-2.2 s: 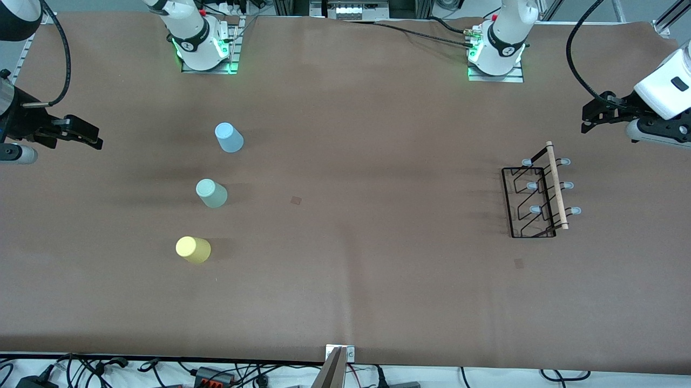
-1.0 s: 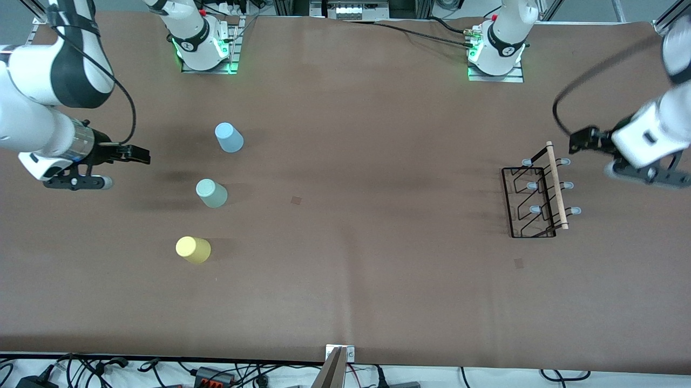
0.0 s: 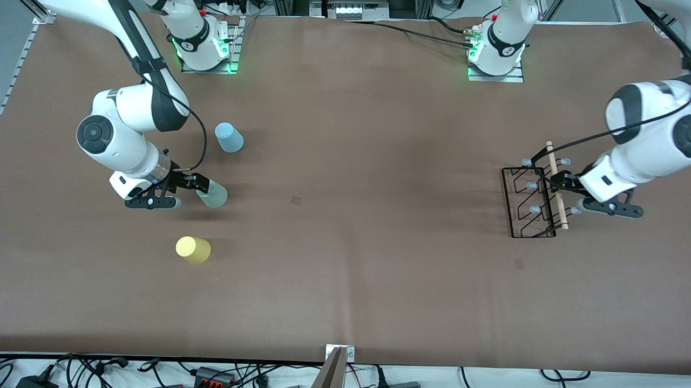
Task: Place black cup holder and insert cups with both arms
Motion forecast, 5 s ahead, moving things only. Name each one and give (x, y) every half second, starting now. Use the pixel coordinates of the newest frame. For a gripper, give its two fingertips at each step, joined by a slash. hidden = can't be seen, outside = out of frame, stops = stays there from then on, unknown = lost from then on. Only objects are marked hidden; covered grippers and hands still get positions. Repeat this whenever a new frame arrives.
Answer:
black wire cup holder: (539, 195) (541, 195) (533, 194) (521, 192) (446, 181) (377, 169) (367, 172) stops
pale green cup: (212, 193) (212, 193) (212, 193) (212, 193) (211, 193) (211, 193) (211, 193) (204, 190) (248, 167) (297, 142) (331, 129)
robot's left gripper: (553, 190)/(585, 195) (551, 188)/(563, 191) (555, 190)/(561, 191) (527, 181)/(533, 182) (440, 167)/(446, 168) (375, 156)/(380, 157) (362, 160)/(367, 161) (358, 162)/(380, 164) (418, 152)/(456, 157) (520, 166)/(563, 172) (570, 164)/(610, 171)
robot's right gripper: (175, 191)/(204, 191) (184, 187)/(211, 193) (193, 187)/(219, 193) (193, 187)/(219, 193) (198, 189)/(216, 193) (198, 189)/(216, 193) (198, 189)/(216, 193) (191, 186)/(210, 189) (184, 155)/(206, 159) (282, 120)/(302, 127) (328, 119)/(347, 128)

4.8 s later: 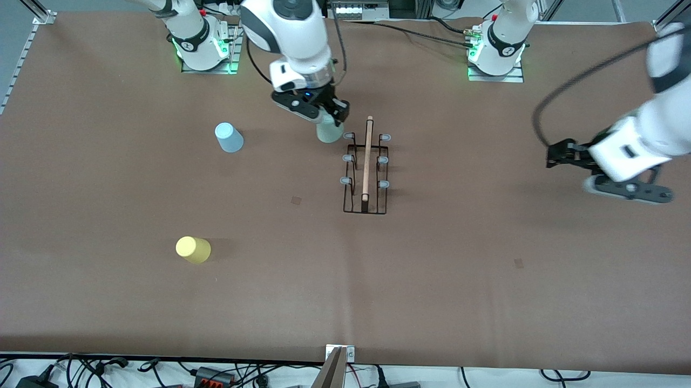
pale green cup: (328, 126) (335, 133) (343, 139) stops
yellow cup: (193, 250) (193, 250) (193, 250) (193, 250) (193, 250) (193, 250) (193, 250) (193, 250) (194, 248) (216, 228) (272, 193)
robot's left gripper: (549, 164)/(590, 172) (573, 163)/(615, 170) (580, 149)/(625, 153) (588, 138)/(632, 141) stops
robot's right gripper: (317, 115)/(336, 124) (336, 119)/(355, 127) (341, 118)/(360, 127) (327, 123)/(354, 136) (230, 166)/(262, 173) (164, 210)/(197, 208) (162, 239)/(193, 235) (167, 249)/(198, 245) (176, 253)/(197, 249) (188, 228)/(212, 226) (268, 180)/(291, 187)

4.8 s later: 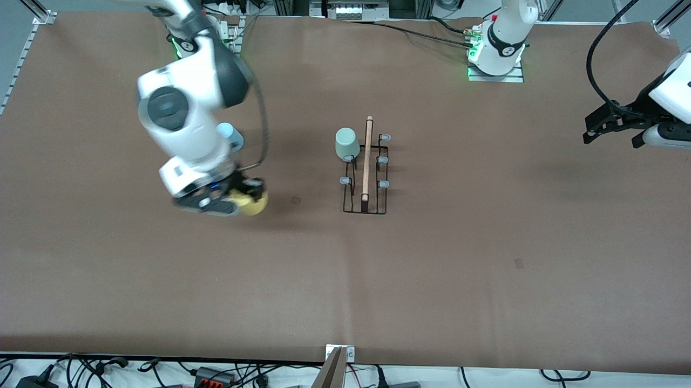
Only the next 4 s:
yellow cup: (249, 199) (310, 181) (348, 173) (349, 186) stops
robot's right gripper: (230, 196)/(254, 200) (311, 168)/(332, 176) (336, 166)/(356, 173) (333, 169)/(355, 177) (271, 174)/(304, 183) (102, 159)/(144, 164) (7, 130)/(51, 140) (42, 150)/(83, 154) (45, 150)/(87, 152)

